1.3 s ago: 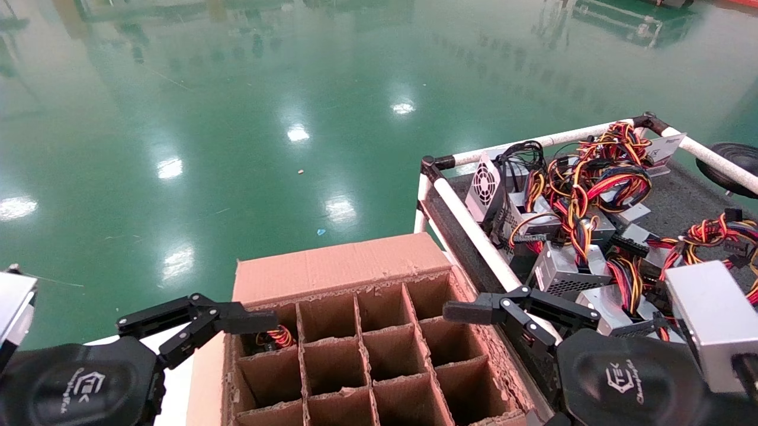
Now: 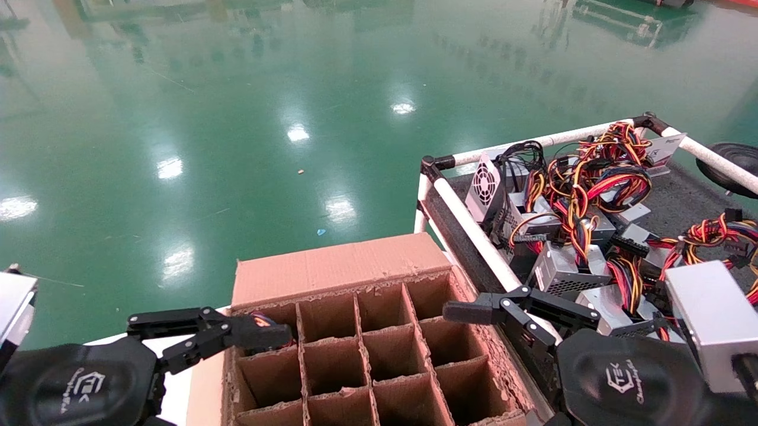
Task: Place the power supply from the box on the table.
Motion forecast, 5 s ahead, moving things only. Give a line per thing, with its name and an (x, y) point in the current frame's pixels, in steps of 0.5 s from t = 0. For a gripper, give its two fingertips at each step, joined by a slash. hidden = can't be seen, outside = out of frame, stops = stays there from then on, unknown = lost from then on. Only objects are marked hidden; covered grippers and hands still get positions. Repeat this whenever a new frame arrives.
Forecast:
left gripper: (291, 335)/(289, 425) (294, 346)/(293, 415) (297, 358)/(296, 403) (300, 369)/(300, 392) (291, 348)/(290, 407) (282, 327)/(280, 423) (277, 321)/(273, 425) stops
right gripper: (444, 311)/(441, 425) (442, 318)/(438, 425) (439, 325)/(435, 425) (437, 331)/(432, 425) (355, 360)/(367, 425) (273, 388)/(301, 425) (252, 374)/(276, 402) (245, 362)/(265, 386) (245, 352)/(260, 373) (247, 344)/(258, 360) (248, 336)/(256, 348)

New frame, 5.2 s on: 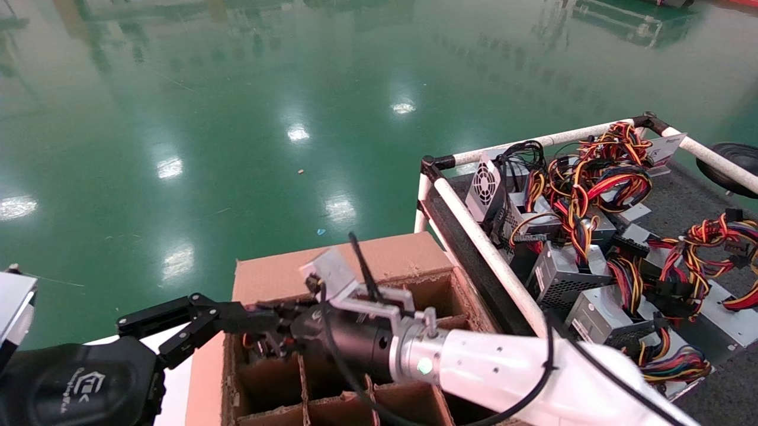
grey power supply with coloured cables: (270, 343) (288, 251) (306, 158) (485, 104) (662, 102) (706, 135) (734, 163) (727, 195) (669, 204) (672, 207) (674, 210)
right gripper: (249, 333)/(255, 343) (278, 181)/(279, 187) (308, 30)/(303, 31) (513, 0)/(505, 0) (719, 0)/(713, 0) outside outside outside (694, 92)/(687, 98) (675, 101)/(661, 105) (657, 110)/(635, 112)

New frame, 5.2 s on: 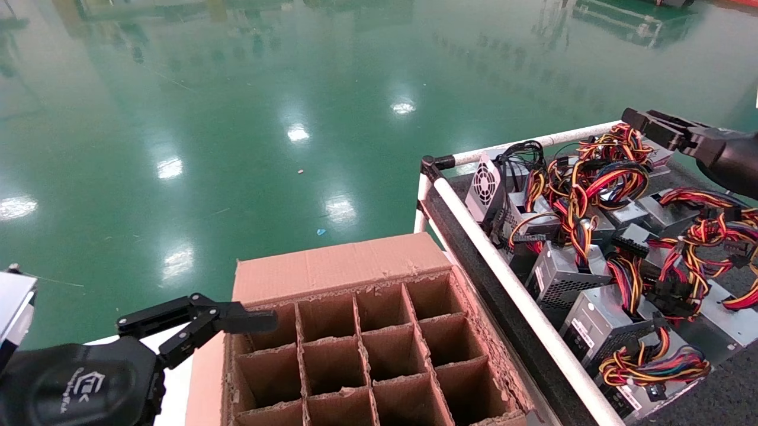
right gripper: (649, 114)/(624, 115) (642, 111)/(604, 116) (625, 114)/(578, 126) (565, 137)/(525, 173) (497, 210)/(469, 288) (442, 324)/(435, 404) (435, 338)/(432, 425) (439, 326)/(436, 425) (443, 316)/(439, 425) stops

